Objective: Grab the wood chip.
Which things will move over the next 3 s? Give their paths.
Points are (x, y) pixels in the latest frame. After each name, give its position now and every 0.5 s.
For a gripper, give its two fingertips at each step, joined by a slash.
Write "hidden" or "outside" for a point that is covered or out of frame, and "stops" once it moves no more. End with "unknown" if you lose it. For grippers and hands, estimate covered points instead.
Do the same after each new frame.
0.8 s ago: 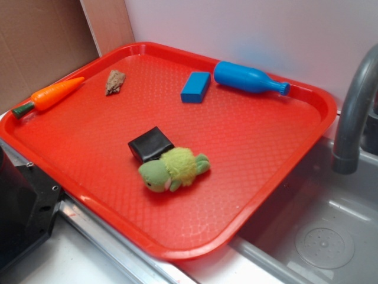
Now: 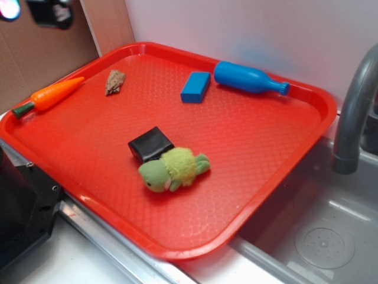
brown wood chip: (115, 82) (115, 82) (115, 82) (115, 82) (129, 76) (101, 61) (84, 52)
robot's right gripper: (14, 21)/(57, 29) (46, 53)/(91, 55) (49, 62)/(94, 63) (84, 86)/(122, 82) (116, 89)/(148, 84) (114, 93)/(135, 91) (62, 39)/(86, 37)

